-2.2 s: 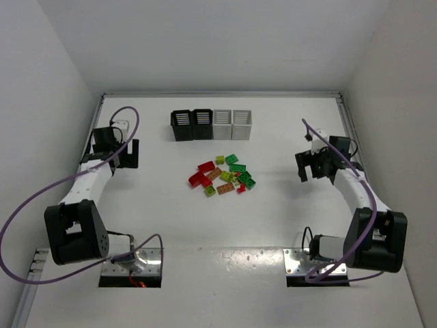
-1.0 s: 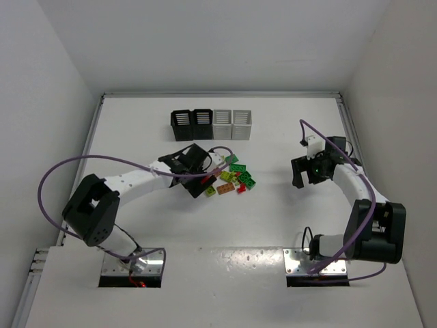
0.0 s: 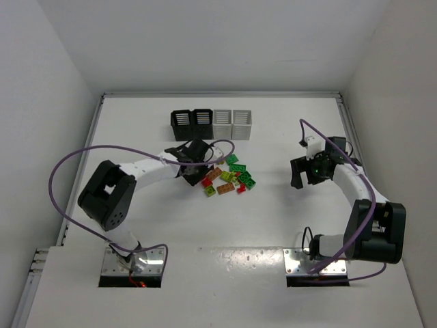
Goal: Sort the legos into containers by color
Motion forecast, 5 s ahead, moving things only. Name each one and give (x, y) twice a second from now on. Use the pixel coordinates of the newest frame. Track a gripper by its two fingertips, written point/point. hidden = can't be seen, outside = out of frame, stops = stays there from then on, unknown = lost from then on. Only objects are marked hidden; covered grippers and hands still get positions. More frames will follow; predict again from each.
red rounded brick: hidden (187, 126) (178, 113) (180, 113) (180, 122) (181, 130) stops
robot's left gripper: (191, 175)/(195, 181) (170, 109)/(178, 112) (168, 123)/(175, 125) (171, 118)/(178, 120) (170, 111)/(182, 114) (142, 87)/(163, 91) (131, 103)/(151, 104) (132, 109)/(152, 110) (133, 112)/(152, 114) (135, 113)/(155, 115) (136, 116)/(159, 119)
robot's right gripper: (291, 184)/(311, 177) (284, 173)/(303, 168) (280, 172)/(298, 168) (276, 173)/(294, 169) (270, 177)/(287, 170) (254, 190)/(270, 178) (252, 193)/(266, 181) (247, 185)/(255, 178) (253, 174)/(258, 170) (238, 126)/(243, 122) (244, 117)/(250, 114)

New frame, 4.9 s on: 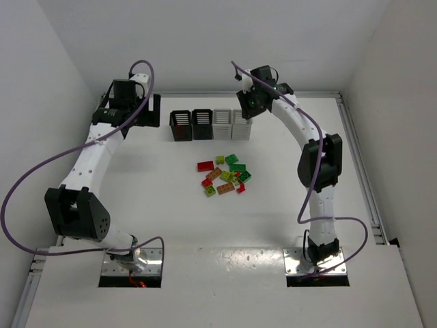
red rectangular brick: (206, 166) (206, 166) (206, 166) (206, 166) (206, 166) (206, 166) (206, 164) hidden (177, 115) (181, 124) (181, 124)
robot's left gripper: (135, 116)/(158, 119) (149, 122)/(171, 128) (181, 143)/(194, 155) (198, 159)/(206, 172) (201, 155)/(209, 169) (202, 159)/(208, 169) (202, 160)/(205, 166) (175, 101)/(182, 105) (172, 114)/(178, 116) (173, 114)/(185, 118) (166, 89)/(181, 94)
robot's right gripper: (245, 116)/(251, 113) (242, 120)/(249, 116) (239, 117)/(252, 112) (254, 145)/(266, 139) (254, 147)/(266, 141) (254, 147)/(266, 141) (259, 168)/(269, 163) (260, 177)/(270, 173) (260, 177)/(270, 172) (260, 177)/(270, 172) (259, 185)/(269, 178)

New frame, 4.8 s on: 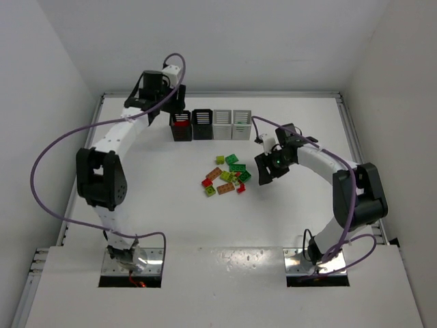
dark green brick: (244, 177) (244, 177) (244, 177) hidden hidden hidden hidden hidden (241, 128) stops
robot's left gripper: (171, 101)/(184, 105) (146, 94)/(164, 100) (144, 105)/(161, 109) (145, 105)/(162, 110) (146, 107)/(163, 111) (148, 108)/(165, 112) (148, 108)/(166, 113) (149, 108)/(166, 113) (186, 148)/(198, 159) (203, 166)/(213, 177) (207, 170)/(218, 181)
robot's right gripper: (260, 183)/(270, 177) (249, 184)/(264, 174) (242, 184)/(257, 174) (241, 180)/(254, 171) (243, 180)/(251, 174) (239, 132)/(248, 126) (240, 112)/(250, 107) (238, 114)/(252, 108) (250, 119)/(267, 113) (271, 139)/(289, 134) (272, 139)/(290, 135)

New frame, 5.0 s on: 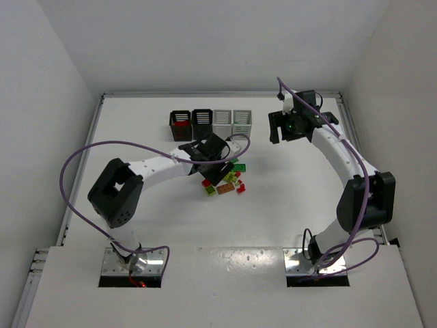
red square brick: (206, 182) (206, 182) hidden hidden hidden hidden hidden (183, 121) (185, 126) stops
robot's left gripper: (208, 169)/(218, 181) (207, 171)/(217, 182) (202, 175)/(212, 186) (202, 177)/(211, 187) (204, 180)/(209, 185) (187, 114)/(194, 118) (179, 111)/(186, 112) (175, 110)/(189, 113) (136, 99)/(155, 102) (130, 121)/(150, 123) (131, 121)/(151, 123)
robot's right gripper: (272, 139)/(290, 135) (272, 139)/(290, 135) (272, 139)/(290, 135) (271, 139)/(289, 135) (271, 139)/(289, 135) (267, 142)/(284, 139) (266, 144)/(282, 140) (262, 147)/(277, 142) (241, 159)/(254, 152) (229, 154)/(243, 145) (229, 162)/(243, 153)

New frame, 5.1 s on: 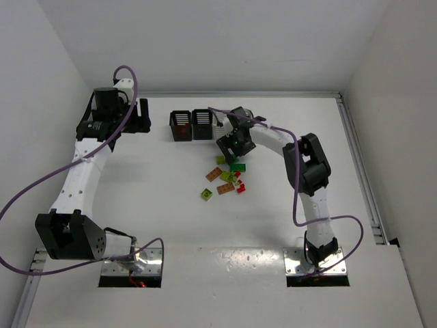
green wide brick: (231, 159) (233, 159) (235, 159) (233, 144) hidden hidden (238, 122) stops
robot's left gripper: (131, 121)/(150, 123) (130, 121)/(150, 122) (131, 121)/(150, 123) (132, 122)/(151, 123) (132, 122)/(151, 123) (131, 122)/(151, 124) (135, 124)/(157, 127) (166, 144)/(182, 156) (182, 156)/(195, 169) stops
robot's right gripper: (229, 163)/(243, 154) (228, 162)/(241, 153) (230, 160)/(238, 155) (227, 141)/(236, 135) (230, 115)/(240, 111) (241, 114)/(250, 110) (236, 118)/(250, 112) (246, 141)/(260, 133) (251, 180)/(261, 175) (242, 183)/(251, 178) (241, 171)/(251, 163)

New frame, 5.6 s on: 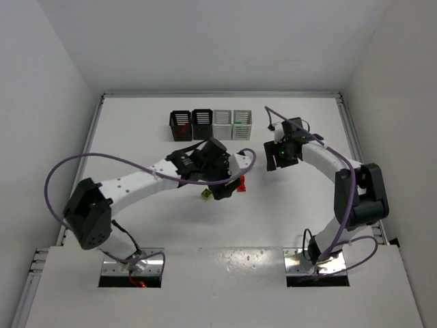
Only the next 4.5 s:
small red L-shaped piece: (241, 189) hidden hidden hidden hidden hidden hidden (212, 143) (197, 138) (187, 133)
robot's left gripper: (225, 180)/(231, 196) (246, 185)/(249, 196) (242, 185)/(245, 196) (240, 184)/(243, 195) (239, 186)/(241, 194) (240, 190)/(241, 193) (238, 175)/(240, 179) (206, 143)/(208, 145) (194, 141)/(196, 142) (182, 136)/(185, 138)
robot's right gripper: (268, 169)/(280, 165) (278, 157)/(291, 156) (279, 157)/(292, 157) (280, 157)/(292, 157) (279, 157)/(292, 157) (279, 157)/(292, 157) (272, 161)/(284, 161) (251, 165)/(261, 160) (257, 171)/(258, 158) (253, 176)/(249, 161)

